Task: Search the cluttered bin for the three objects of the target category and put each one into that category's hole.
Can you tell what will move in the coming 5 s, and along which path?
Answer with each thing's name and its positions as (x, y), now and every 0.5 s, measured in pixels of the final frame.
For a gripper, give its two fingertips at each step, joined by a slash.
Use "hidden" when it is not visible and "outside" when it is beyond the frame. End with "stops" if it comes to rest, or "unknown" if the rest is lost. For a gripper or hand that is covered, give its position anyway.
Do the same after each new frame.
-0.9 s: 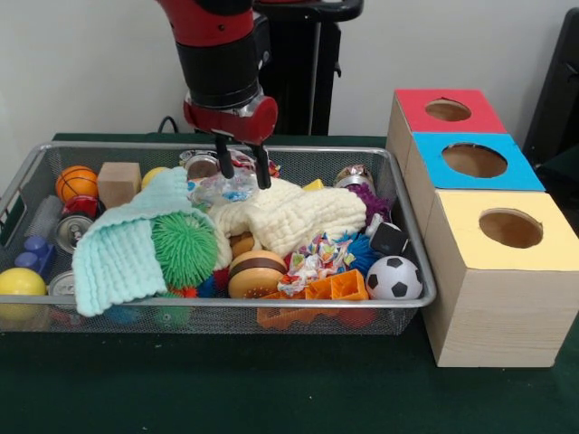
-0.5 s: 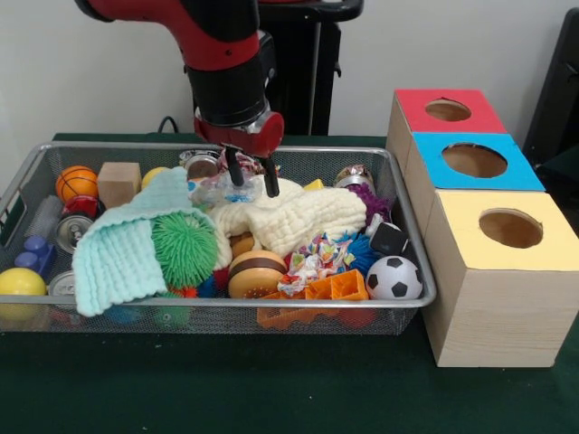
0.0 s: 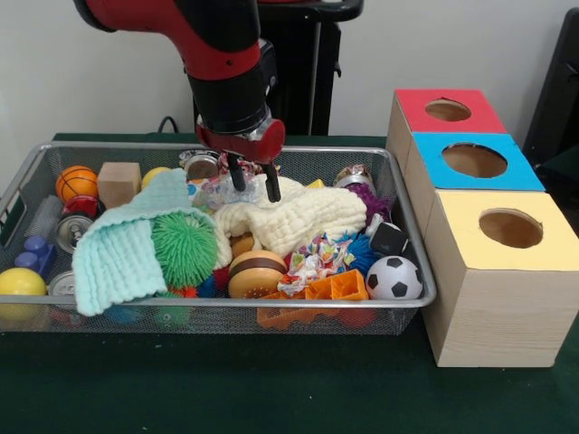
gripper: (264, 197)/(239, 190) (251, 196)/(251, 196) (250, 199)/(250, 199) (250, 199)/(250, 199) (249, 198)/(249, 198) (265, 202)/(240, 195) (266, 202)/(240, 195) (262, 195)/(236, 187) (234, 166)/(209, 158) (228, 167)/(203, 159) (238, 174)/(214, 167)

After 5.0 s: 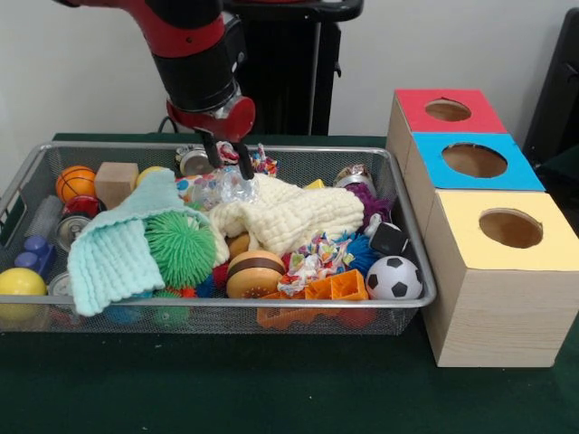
gripper: (238, 174)/(214, 167) (243, 177)/(220, 169) (242, 178)/(219, 169) (239, 183)/(216, 175) (224, 179)/(224, 179) (225, 179)/(225, 179) (225, 179)/(225, 179) (224, 177)/(224, 177) (224, 161)/(224, 161) (226, 138)/(226, 138) (235, 148)/(212, 138)

